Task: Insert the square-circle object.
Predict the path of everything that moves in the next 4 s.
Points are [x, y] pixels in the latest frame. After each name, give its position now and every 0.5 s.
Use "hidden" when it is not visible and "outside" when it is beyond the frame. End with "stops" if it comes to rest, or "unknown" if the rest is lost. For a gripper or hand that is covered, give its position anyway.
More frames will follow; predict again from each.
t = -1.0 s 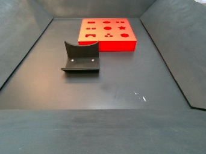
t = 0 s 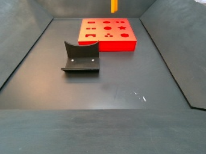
orange two-pronged square-circle peg: [114, 6] [117, 8] [117, 9] [118, 8] [121, 10] stops

